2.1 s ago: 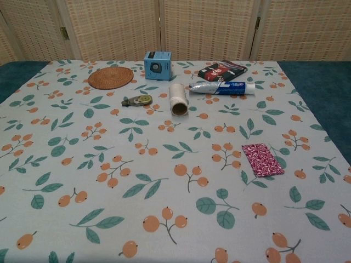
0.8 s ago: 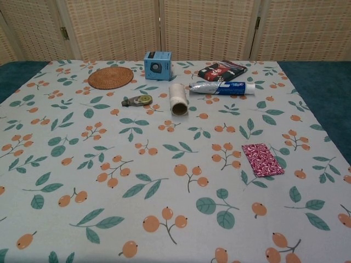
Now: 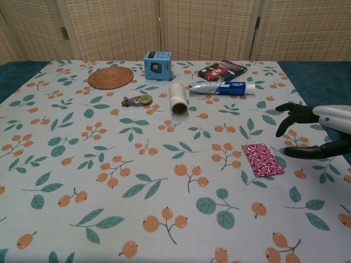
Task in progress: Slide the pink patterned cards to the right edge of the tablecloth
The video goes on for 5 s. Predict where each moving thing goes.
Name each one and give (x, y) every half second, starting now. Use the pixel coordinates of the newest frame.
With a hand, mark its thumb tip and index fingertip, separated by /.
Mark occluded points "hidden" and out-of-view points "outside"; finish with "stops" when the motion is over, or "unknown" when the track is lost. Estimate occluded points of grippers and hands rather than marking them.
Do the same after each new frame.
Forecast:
pink patterned card: (263, 159) (263, 159) (263, 159) (277, 158) (277, 158) (277, 158) (292, 159) (320, 158) stops
pink patterned card: (263, 160) (263, 160) (263, 160) (264, 160) (264, 160) (264, 160) (275, 159) (275, 159) (275, 159) (281, 165) (293, 176)
five-fingered robot hand: (285, 151)/(278, 135) (256, 171)/(254, 152) (254, 178)/(253, 159) (278, 174)/(276, 157) (285, 172)/(280, 153) (268, 177)/(267, 158) (285, 178)/(282, 159) (312, 170)/(309, 153) (284, 165)/(280, 148) (274, 172)/(271, 154) (290, 184)/(284, 162)

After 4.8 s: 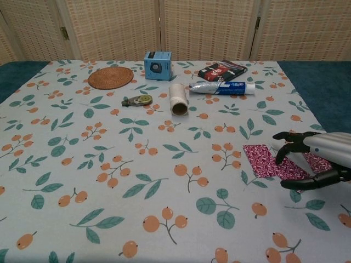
pink patterned card: (290, 173) (297, 179) (298, 180) (303, 184) (310, 197) stops
five-fingered robot hand: (282, 184)/(278, 163) (296, 182)/(288, 160) (285, 177)/(281, 157) (290, 187)/(285, 165) (310, 195)/(302, 171) (321, 171)/(310, 140) (294, 173)/(276, 135) (276, 175)/(255, 136) (269, 177)/(250, 139) (268, 179)/(249, 143) (268, 179)/(250, 143)

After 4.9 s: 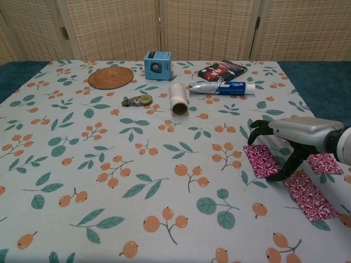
pink patterned card: (263, 161) (263, 159) (272, 155) (298, 151) (314, 151) (318, 155) (320, 157) stops
five-fingered robot hand: (268, 179)/(250, 144) (270, 176)/(250, 142) (281, 172)/(258, 137) (308, 167)/(284, 133) (323, 166)/(301, 134) (326, 170)/(305, 136) (326, 173)/(302, 135) (329, 207)/(293, 161) (330, 222)/(291, 174) (328, 223)/(290, 175) (327, 220)/(290, 175)

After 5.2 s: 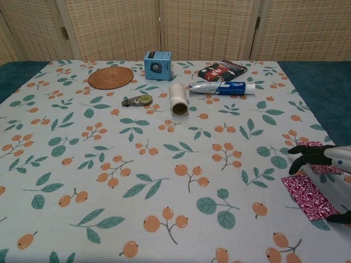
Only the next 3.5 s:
pink patterned card: (309, 197) (307, 196) (308, 195) (308, 188) (327, 156) (321, 154) (323, 154) (320, 157)
five-fingered robot hand: (327, 218)/(291, 174) (325, 218)/(290, 175) (326, 218)/(292, 174) (329, 205)/(298, 165) (346, 172)/(321, 136) (337, 168)/(316, 136) (337, 169)/(315, 136) (334, 170)/(311, 135)

